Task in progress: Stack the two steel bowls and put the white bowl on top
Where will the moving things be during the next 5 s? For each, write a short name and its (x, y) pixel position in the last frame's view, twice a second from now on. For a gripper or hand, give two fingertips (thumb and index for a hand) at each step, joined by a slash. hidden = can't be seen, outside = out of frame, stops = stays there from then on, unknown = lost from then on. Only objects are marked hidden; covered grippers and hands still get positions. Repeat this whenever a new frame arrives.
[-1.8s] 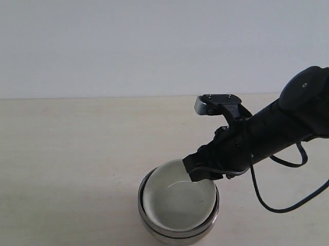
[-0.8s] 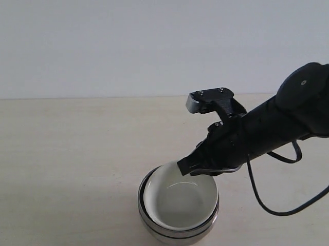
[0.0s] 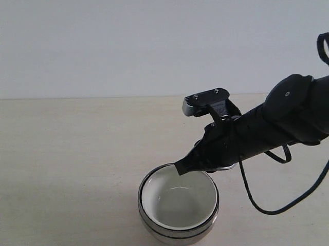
white bowl: (179, 199) (179, 199) (179, 199) (182, 198) (184, 198) (184, 200) (186, 201) (186, 201) (186, 199) (186, 196) (187, 188)
steel bowl: (178, 202) (178, 202) (178, 202) (182, 201) (185, 202) (185, 202) (185, 202) (185, 202) (186, 201) (186, 198) (187, 191)
steel bowl: (178, 208) (178, 208) (178, 208) (181, 208) (184, 209) (185, 209) (185, 209) (185, 209) (185, 207) (186, 205) (187, 198)
robot's right gripper: (190, 163)/(191, 163) (189, 151)/(189, 151) (199, 177)/(199, 177) (211, 196)/(211, 196) (208, 190)/(208, 190) (145, 185)/(145, 185) (135, 180)/(135, 180) (132, 180)/(132, 179) outside (186, 237)/(186, 237) (181, 211)/(182, 211)

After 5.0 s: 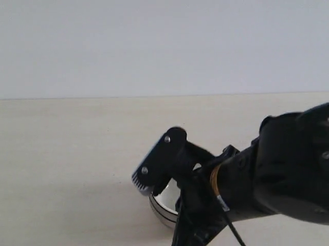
white bowl: (187, 188) (187, 188) (187, 188) (187, 188) (187, 188) (187, 188) (187, 188) (174, 175) (158, 160) (156, 154) (176, 163)
steel bowl: (187, 191) (187, 191) (187, 191) (187, 191) (187, 191) (187, 191) (187, 191) (175, 179) (160, 164) (160, 159) (182, 168)
steel bowl: (187, 198) (187, 198) (187, 198) (187, 198) (187, 198) (187, 198) (187, 198) (175, 186) (160, 171) (148, 160) (140, 154)
human hand: outside outside outside outside outside outside outside outside outside (138, 169)/(130, 146) (161, 180)/(153, 156)
robot's right gripper: (181, 211)/(182, 211) (216, 85)/(217, 84) outside outside outside outside outside outside outside outside outside

